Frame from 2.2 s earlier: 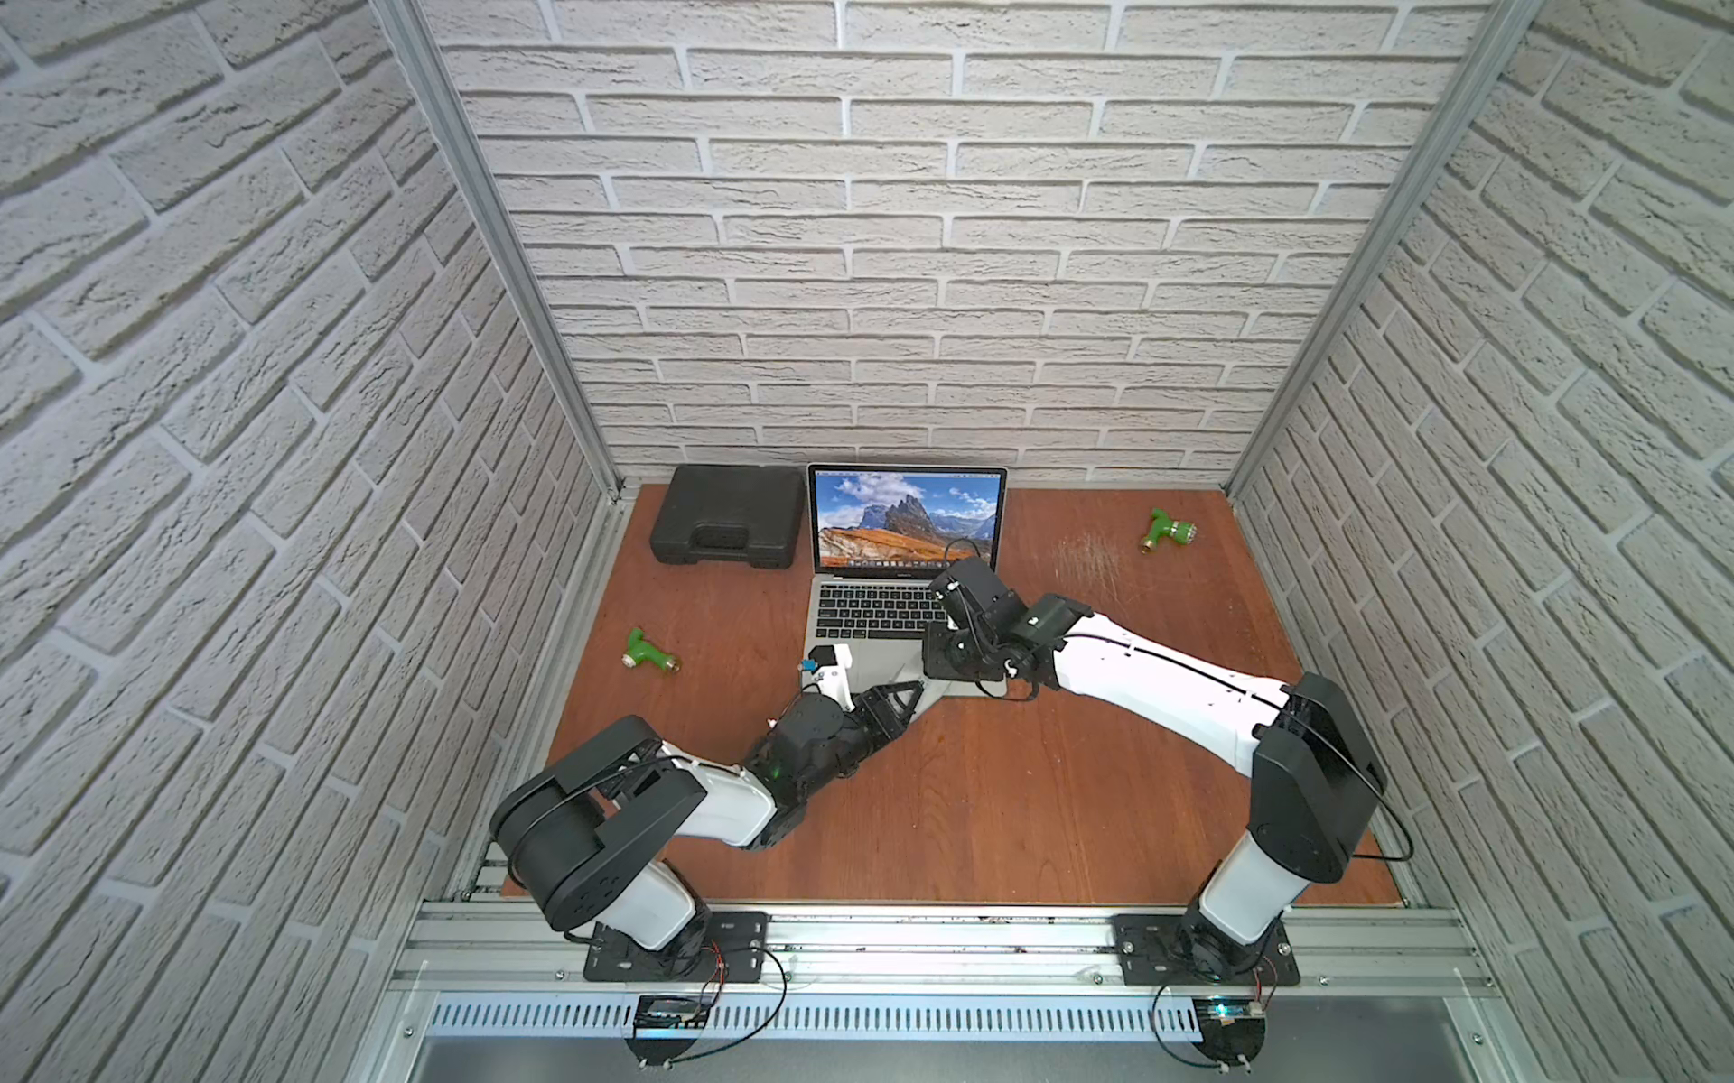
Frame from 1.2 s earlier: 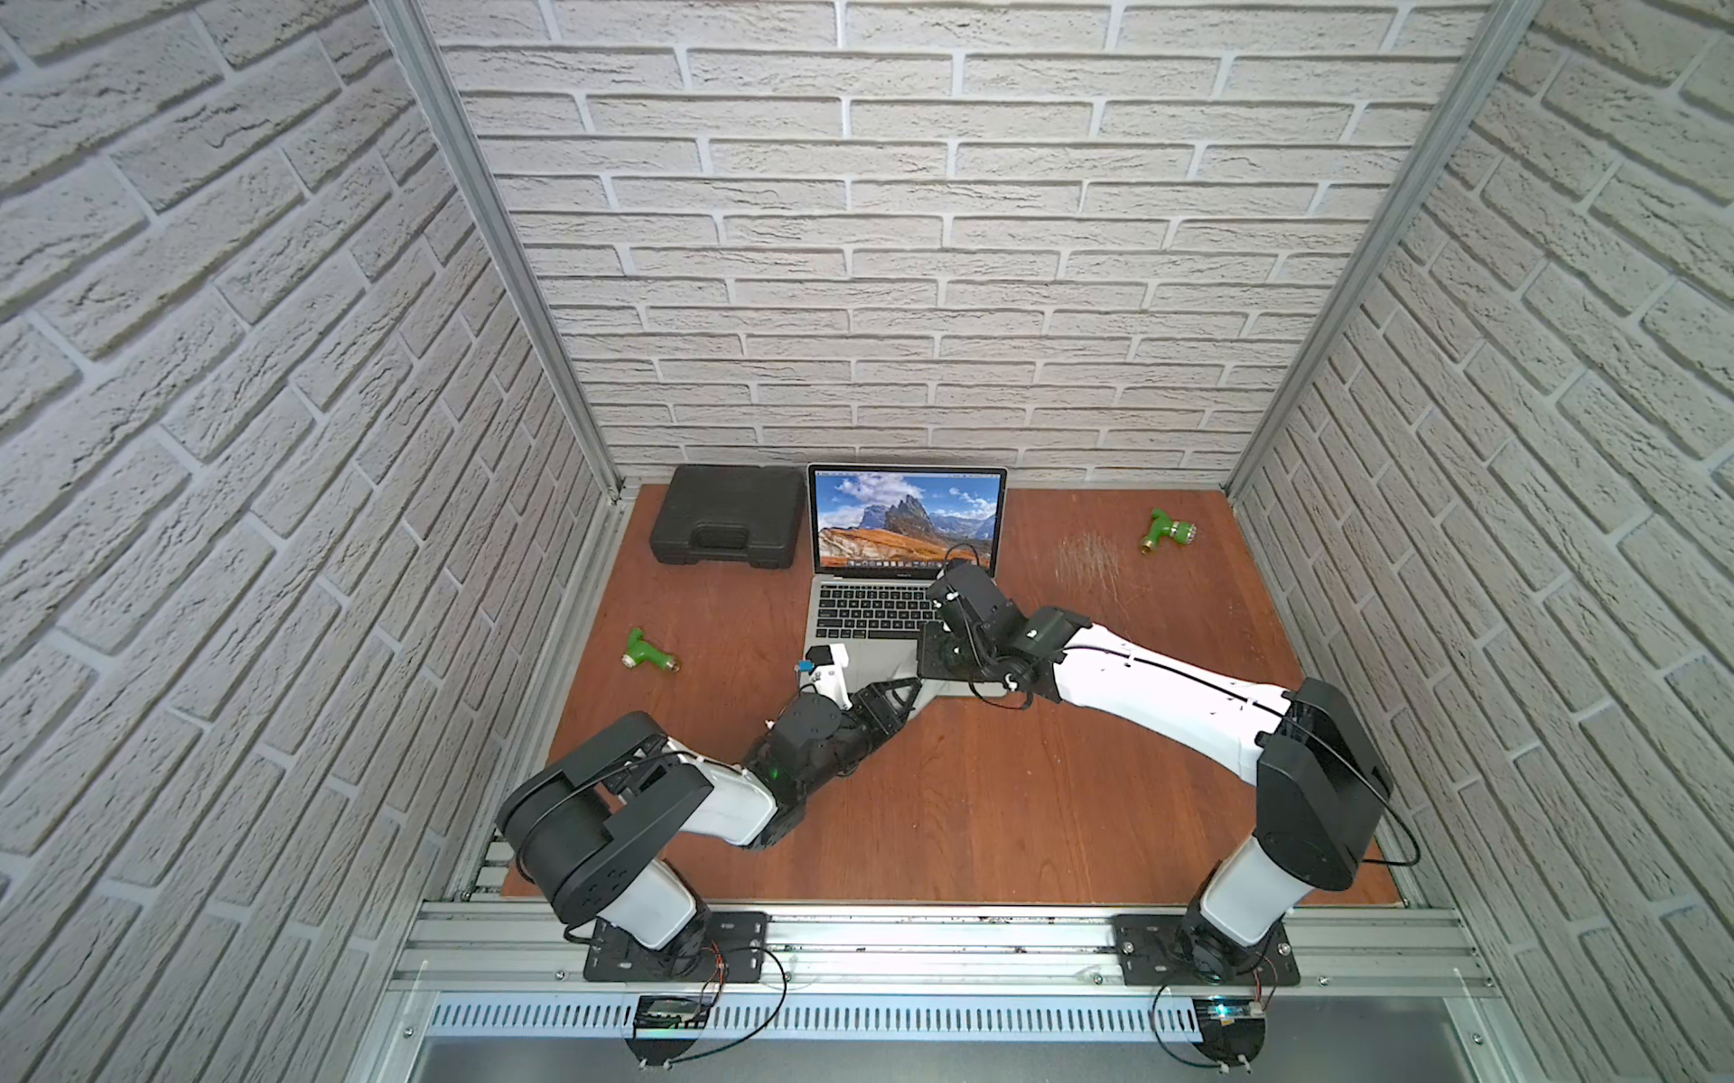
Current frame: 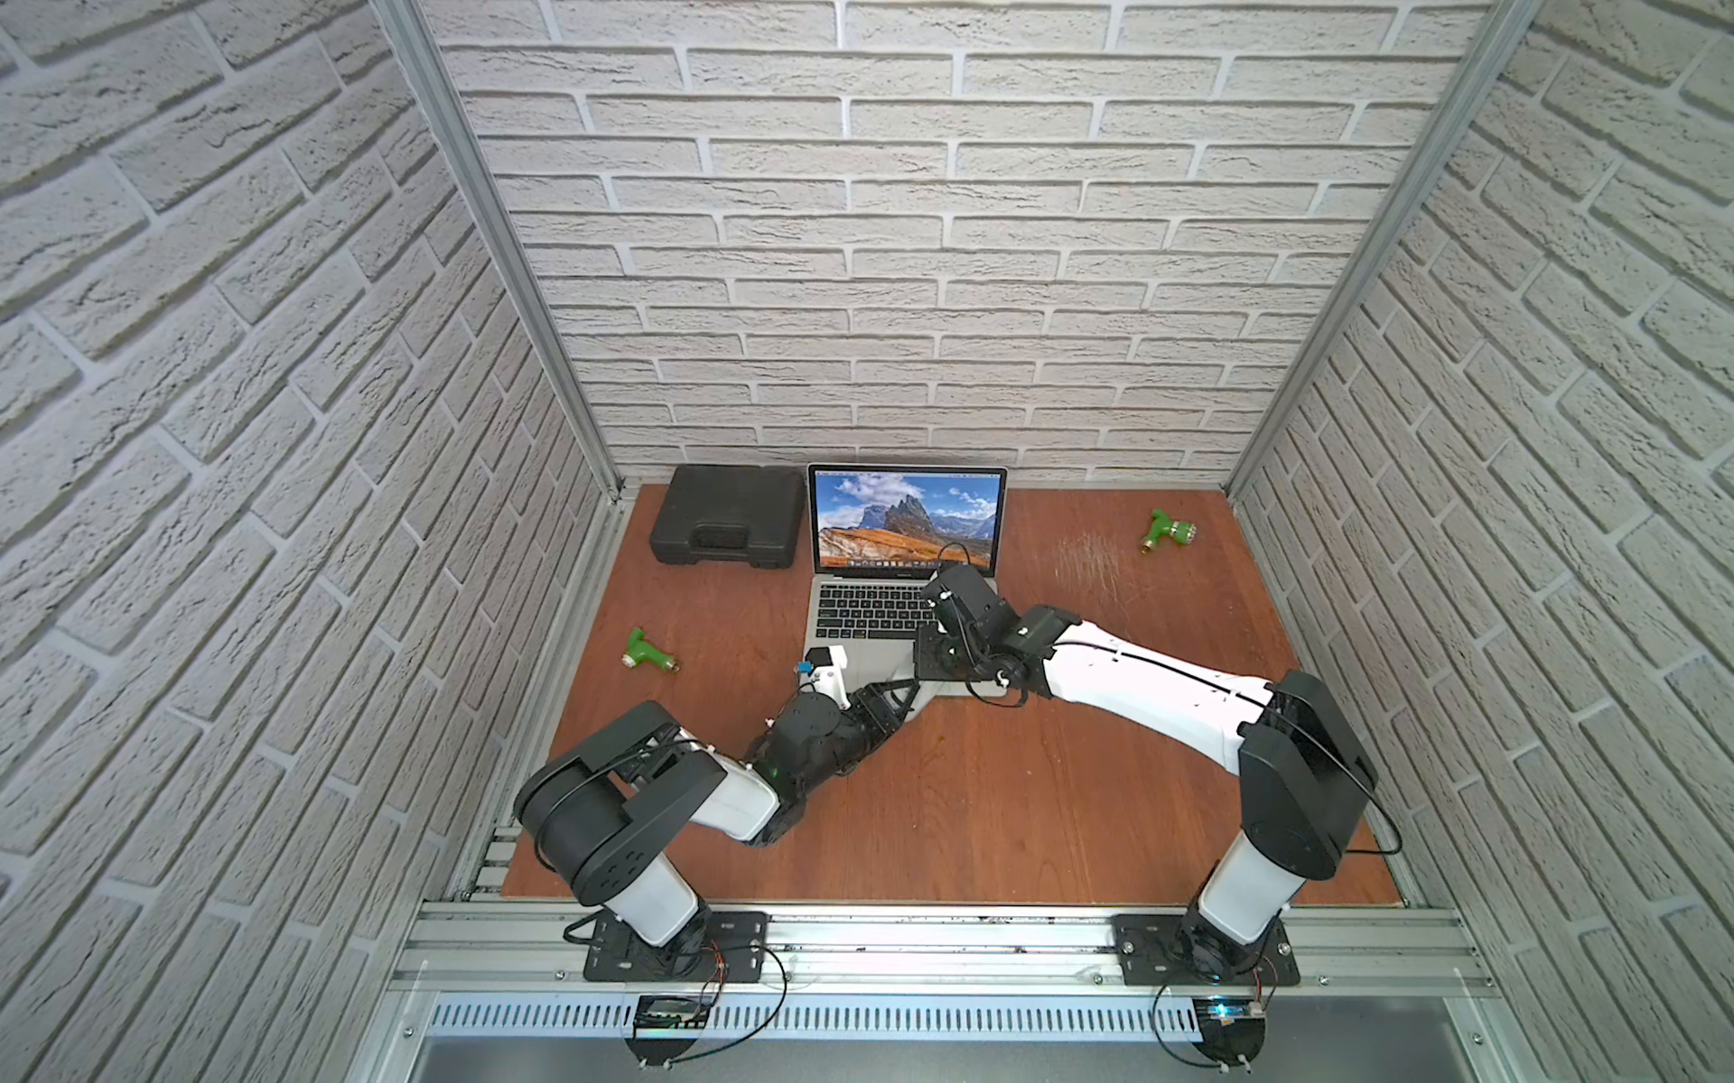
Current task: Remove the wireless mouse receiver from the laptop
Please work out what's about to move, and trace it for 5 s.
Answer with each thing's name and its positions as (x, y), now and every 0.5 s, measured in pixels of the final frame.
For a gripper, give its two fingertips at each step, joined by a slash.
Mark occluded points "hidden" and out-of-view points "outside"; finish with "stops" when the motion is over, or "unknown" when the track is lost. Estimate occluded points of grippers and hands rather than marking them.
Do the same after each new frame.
light grey wireless mouse: (913, 688) (913, 688) (919, 678) (946, 642) (969, 645) (962, 648) (970, 655) (963, 657) (942, 651) stops
robot's left gripper: (905, 696)/(916, 686) (906, 696)/(916, 685) (906, 694)/(916, 683) (939, 653)/(945, 642) (961, 663)/(967, 650) (943, 666)/(953, 652) (968, 668)/(976, 655) (943, 668)/(953, 657) stops
robot's right gripper: (919, 655)/(923, 656) (918, 657)/(929, 657) (909, 656)/(942, 655) (993, 597)/(1027, 606) (1011, 606)/(1040, 613) (1011, 592)/(1041, 593) (1023, 599)/(1037, 593) (1022, 584)/(1043, 578) (955, 602)/(979, 601) (953, 615)/(978, 613) (946, 618)/(969, 618)

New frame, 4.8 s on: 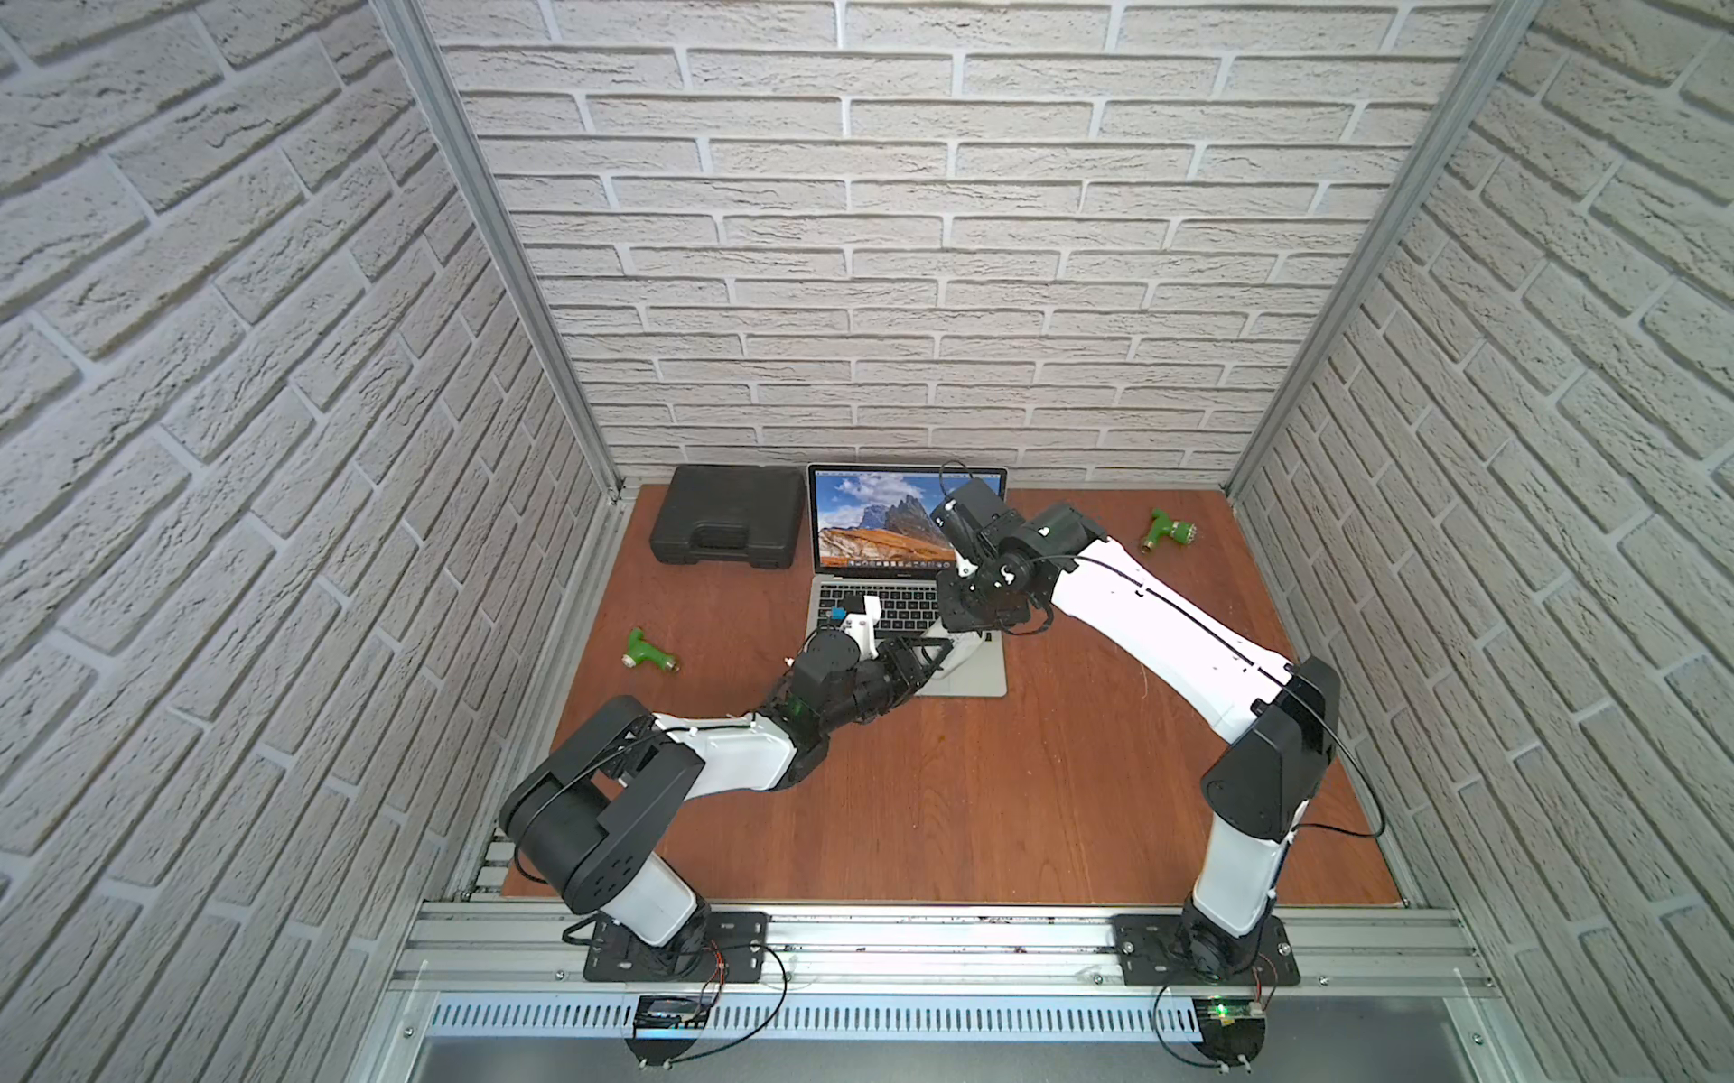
robot's right gripper: (947, 617)/(971, 616) (948, 617)/(968, 617) (953, 614)/(967, 615) (955, 617)/(964, 617) (954, 618)/(959, 619) (951, 622)/(956, 623) (966, 610)/(970, 611) (988, 607)/(992, 608) (983, 602)/(986, 603) (967, 635)/(970, 637) (947, 633)/(950, 634)

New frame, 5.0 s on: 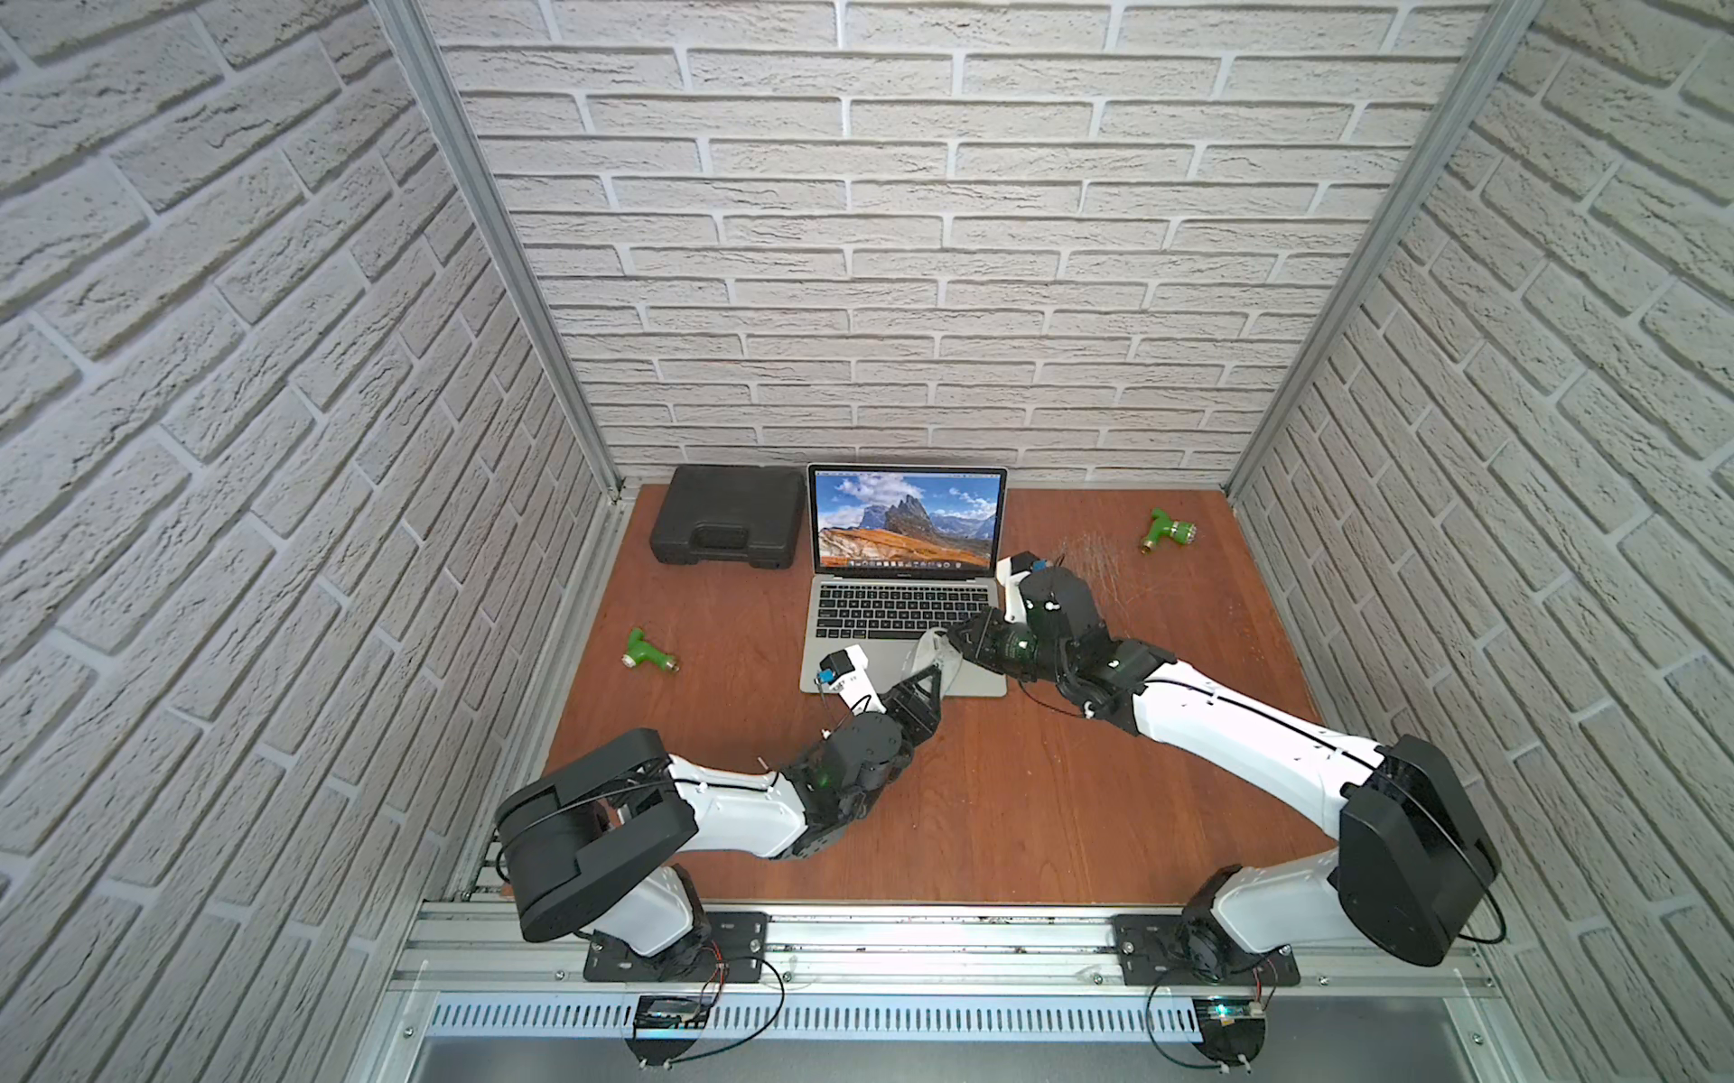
light grey wireless mouse: (932, 658) (924, 658) (918, 658) (916, 661) (916, 661) (919, 666) (921, 669) (921, 669) (923, 654) (941, 622) (949, 638)
robot's left gripper: (922, 681)/(936, 671) (917, 684)/(932, 673) (913, 683)/(927, 672) (911, 684)/(925, 674) (912, 685)/(925, 674) (913, 688)/(927, 677) (913, 689)/(928, 679) (914, 687)/(928, 676) (915, 679)/(927, 668) (929, 640)/(938, 629) (953, 651)/(960, 637)
robot's right gripper: (947, 633)/(950, 634) (934, 629)/(937, 631) (928, 627)/(930, 629) (926, 639)/(928, 640) (928, 641)/(931, 642) (933, 649)/(936, 650) (928, 647)/(932, 649) (924, 648)/(934, 652) (922, 642)/(952, 651) (1013, 580)/(1048, 592) (1012, 621)/(1033, 602)

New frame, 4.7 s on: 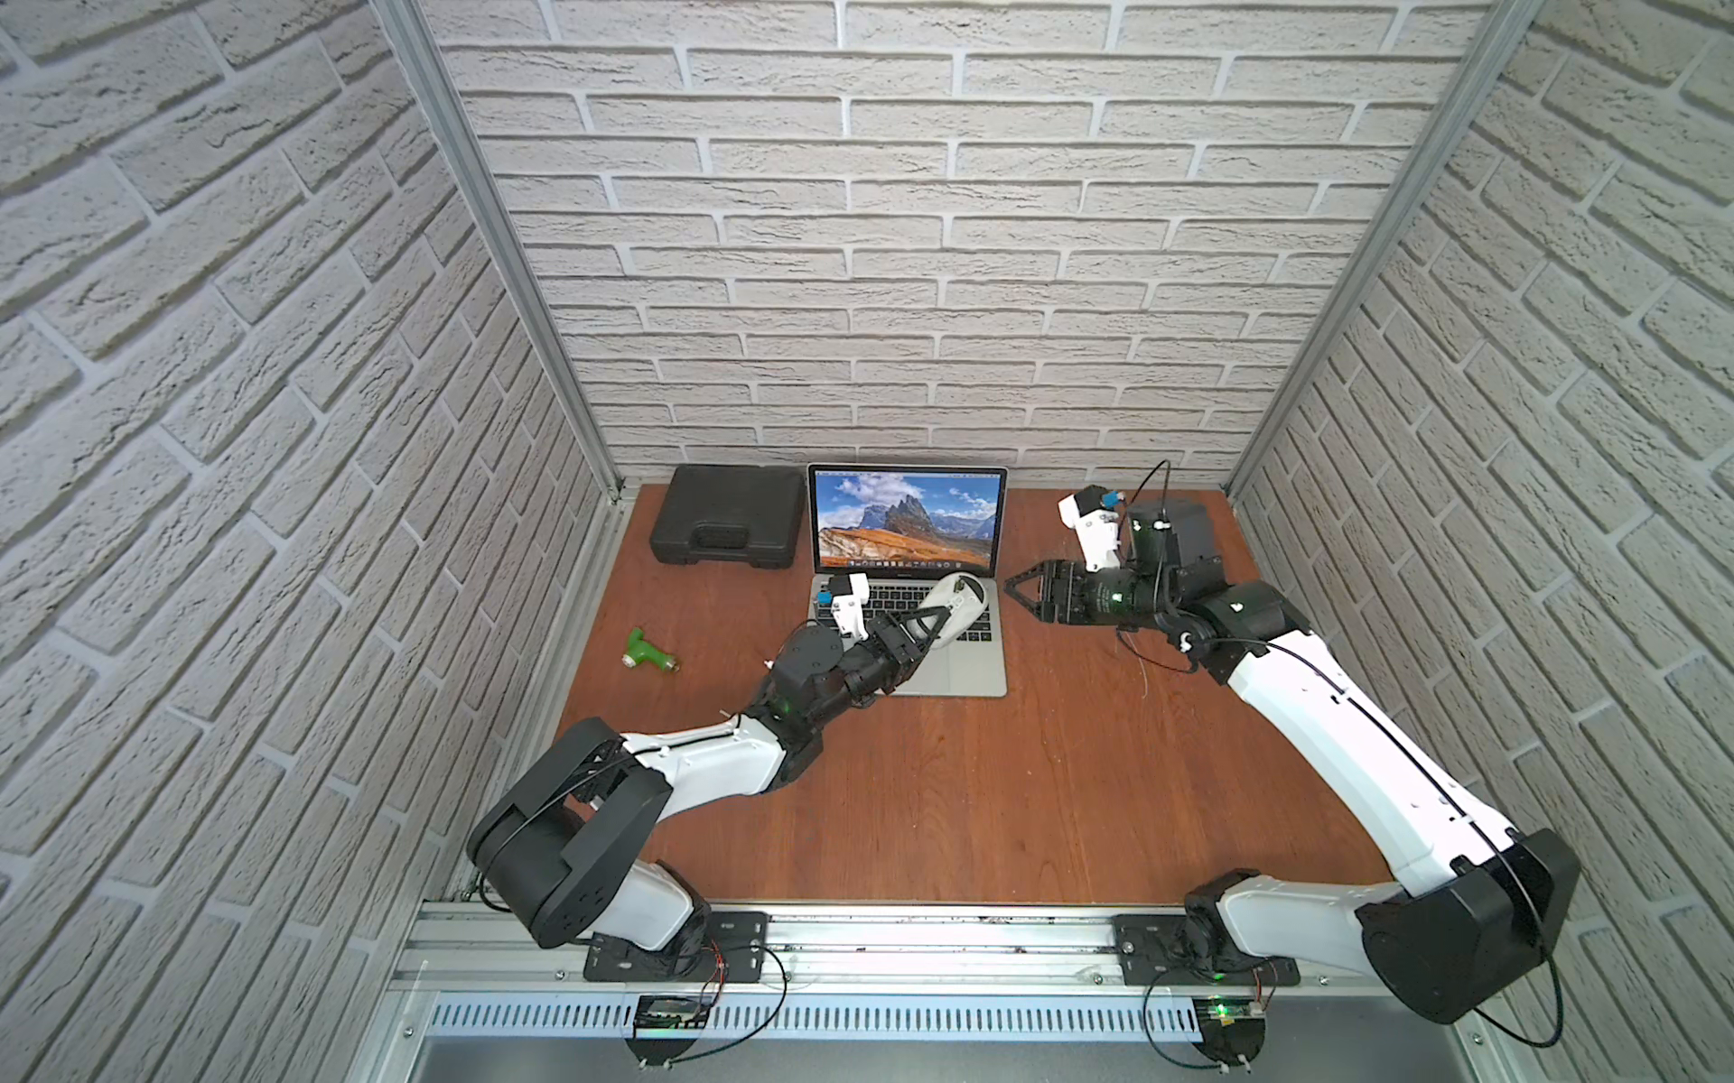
light grey wireless mouse: (948, 609) (950, 653) (951, 690) (951, 709) (951, 709) (951, 708) (952, 699) (955, 684) (971, 667) (977, 655) (973, 648)
robot's left gripper: (939, 626)/(946, 614) (949, 669)/(958, 655) (935, 705)/(943, 694) (932, 719)/(940, 709) (933, 717)/(941, 707) (933, 716)/(941, 706) (934, 714)/(942, 704) (937, 691)/(945, 685) (958, 668)/(965, 667) stops
robot's right gripper: (1006, 586)/(1038, 588) (1023, 643)/(1035, 616) (1021, 693)/(1020, 665) (984, 704)/(980, 684) (976, 704)/(970, 681) (975, 701)/(971, 686) (970, 690)/(966, 669) (999, 621)/(1024, 614) (976, 653)/(994, 664) (1008, 608)/(1024, 622) (976, 632)/(980, 638)

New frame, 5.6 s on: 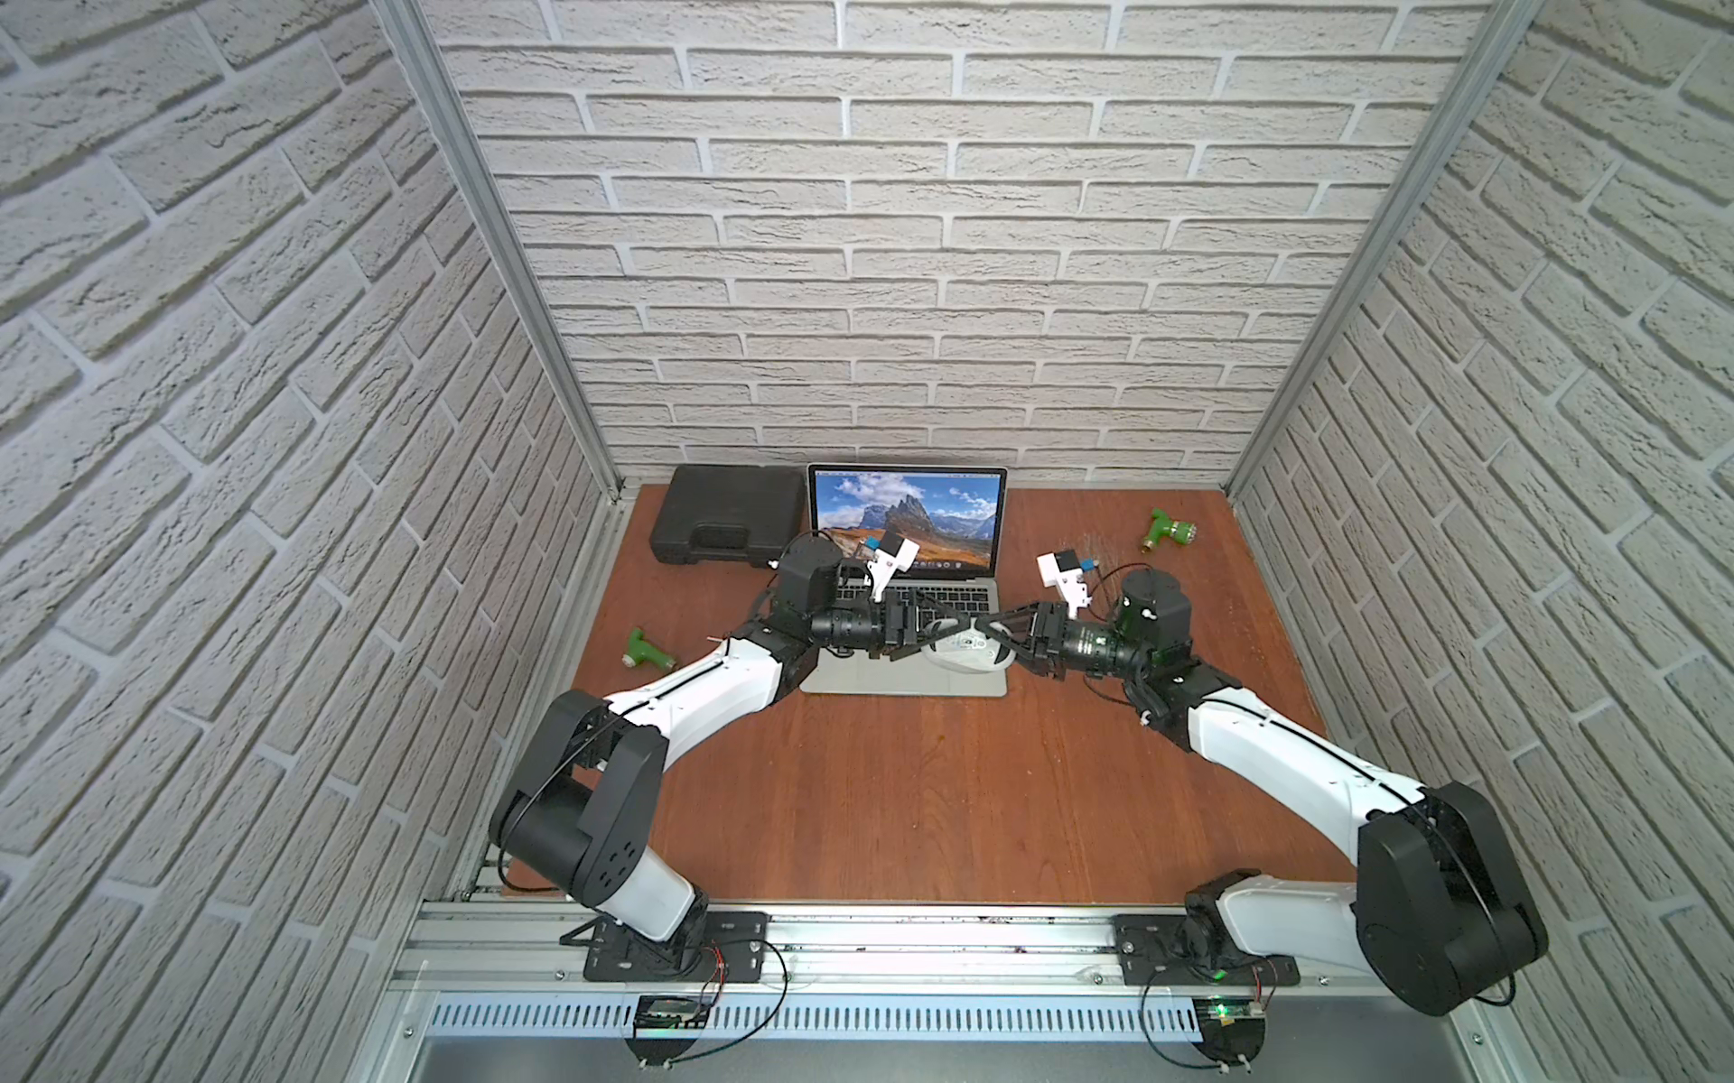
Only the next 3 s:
light grey wireless mouse: (973, 644) (989, 634) hidden (1046, 650) (1078, 690) stops
robot's left gripper: (948, 635)/(966, 624) (834, 610)/(876, 592) (682, 655)/(750, 638) (616, 669)/(684, 638) (614, 658)/(683, 641) (646, 652)/(712, 648) (652, 633)/(717, 630)
robot's right gripper: (978, 625)/(982, 635) (1011, 610)/(1028, 611) (1006, 639)/(1018, 622) (1013, 640)/(1020, 626) (1024, 656)/(1051, 629) (1118, 649)/(1161, 647) (1095, 632)/(1156, 628)

